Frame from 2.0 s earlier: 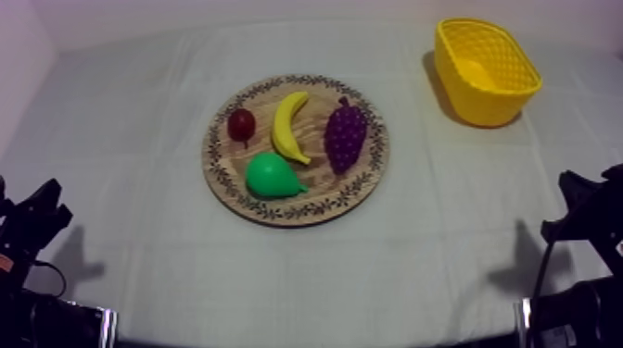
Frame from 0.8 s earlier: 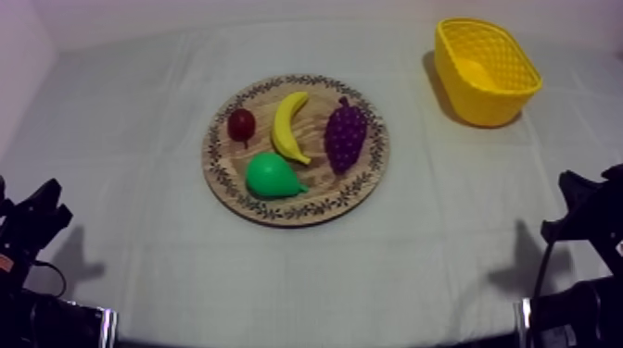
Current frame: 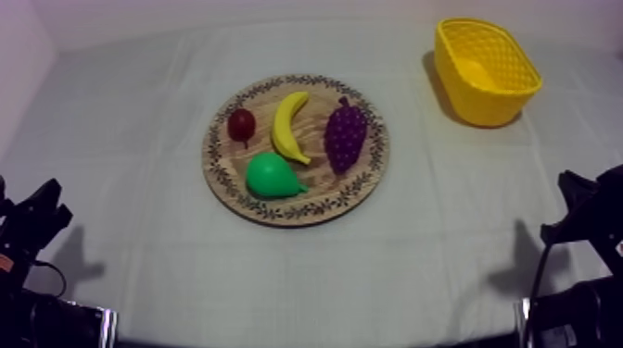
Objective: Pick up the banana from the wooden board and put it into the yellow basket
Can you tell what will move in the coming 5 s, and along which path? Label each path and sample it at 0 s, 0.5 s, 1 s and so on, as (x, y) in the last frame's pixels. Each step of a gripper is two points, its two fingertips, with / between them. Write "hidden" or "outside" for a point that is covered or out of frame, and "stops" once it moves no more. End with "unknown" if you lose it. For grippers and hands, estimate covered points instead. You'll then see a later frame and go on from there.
robot's right gripper: (563, 177)/(564, 177) (564, 156)/(565, 156) (575, 93)/(575, 93) outside outside outside (371, 10)/(372, 10) (356, 10)/(358, 9) (311, 40)/(367, 19) (274, 46)/(337, 25) (251, 70)/(302, 52)

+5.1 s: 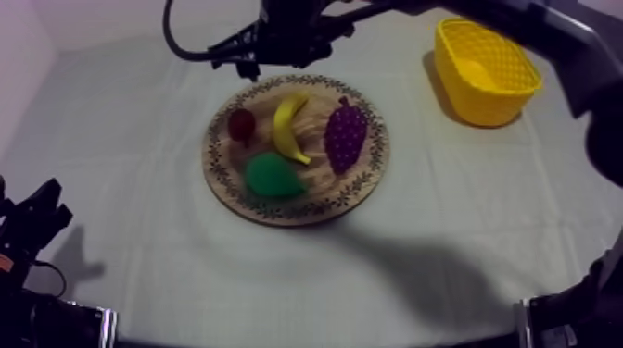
yellow banana: (288, 127) (288, 127) (286, 128) (294, 128) (316, 92) (392, 28) (490, 2) (522, 13) (512, 35) (496, 59) (483, 76)
robot's right gripper: (252, 78)/(301, 61) (262, 106)/(302, 90) (264, 121)/(300, 106) (270, 125)/(290, 117) (285, 84)/(306, 77) (349, 4)/outside outside outside (493, 20)/(510, 21) (473, 45)/(497, 45) (488, 36)/(507, 38)

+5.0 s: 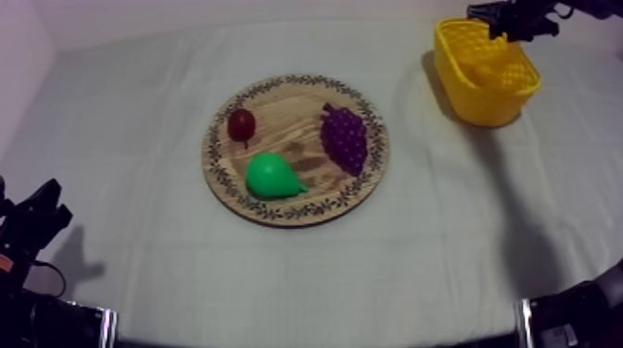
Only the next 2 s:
robot's right gripper: (488, 36)/(507, 38) (550, 26)/(551, 26) (584, 114)/(584, 114) (568, 169)/(569, 169) (567, 177)/(568, 177)

